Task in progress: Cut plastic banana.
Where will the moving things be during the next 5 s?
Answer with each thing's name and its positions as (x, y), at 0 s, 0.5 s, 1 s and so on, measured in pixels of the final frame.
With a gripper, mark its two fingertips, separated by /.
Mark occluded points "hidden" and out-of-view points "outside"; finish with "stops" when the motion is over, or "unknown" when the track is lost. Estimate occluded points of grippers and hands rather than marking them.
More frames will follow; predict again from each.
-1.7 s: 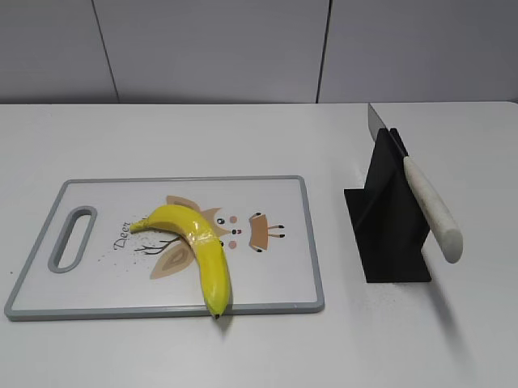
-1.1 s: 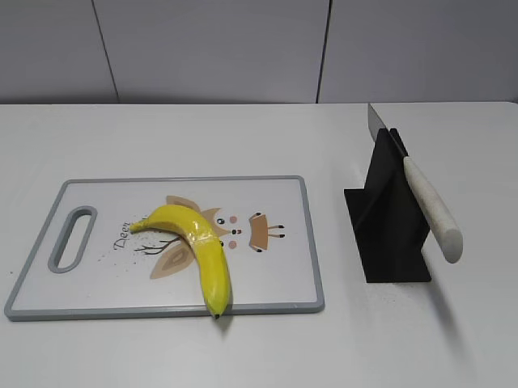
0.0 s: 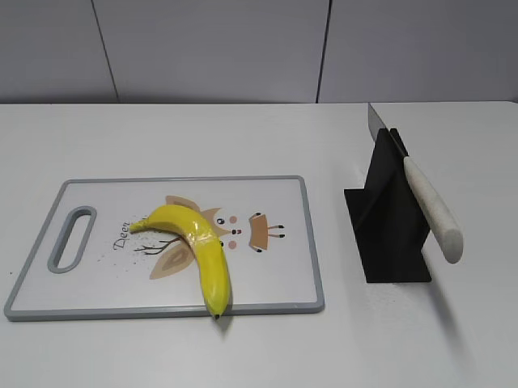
white-handled kitchen knife: (408, 176) (408, 176) (408, 176) (408, 176) (408, 176) (408, 176) (426, 157) (447, 120) (393, 81) (316, 99) (256, 142)
robot's left gripper: outside outside outside outside outside outside outside outside outside outside (19, 99)/(31, 155)
robot's right gripper: outside outside (476, 229)/outside (420, 231)/(471, 225) (403, 253)/(447, 250) (423, 256)/(443, 256) (439, 223)/(461, 224) (475, 185)/(499, 186) (445, 153)/(462, 146) (397, 147)/(404, 135) (353, 163)/(351, 150)

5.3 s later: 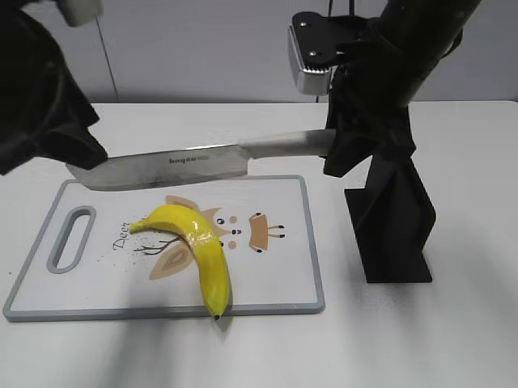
white-handled kitchen knife: (224, 158) (224, 157) (228, 186) (233, 220) (230, 199) (228, 153) (229, 143) (232, 138) (269, 105) (329, 50) (406, 62)
robot's left gripper: (92, 121)/(95, 168) (119, 162)/(120, 170) (132, 192)/(132, 193) (151, 244)/(151, 244) (148, 224)/(148, 224) (125, 171)/(125, 171) (126, 150)/(128, 183) (119, 94)/(129, 147) (17, 36)/(57, 79) outside outside
robot's right gripper: (328, 170)/(325, 158) (322, 168)/(320, 156) (317, 189)/(315, 178) (321, 231)/(319, 219) (318, 205)/(318, 193) (323, 153)/(323, 139) (320, 154)/(320, 141) (324, 151)/(324, 139) (335, 140)/(344, 132) (360, 95)/(376, 93) (437, 118)/(459, 119)

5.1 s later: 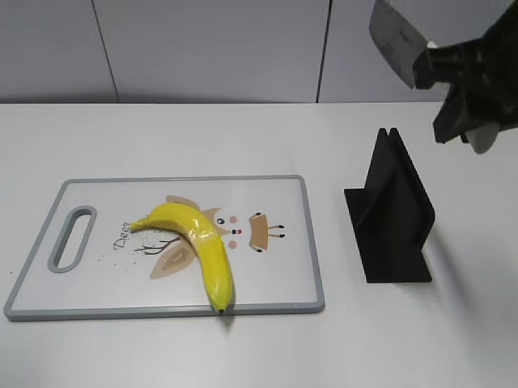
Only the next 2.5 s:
white-handled kitchen knife: (427, 72) (429, 129) (428, 169) (423, 194) (419, 202) (419, 202)
robot's right gripper: (440, 137)/(461, 138) (438, 195)/(460, 197) (446, 243)/(467, 245) (437, 262)/(458, 265) (406, 261)/(475, 269) outside

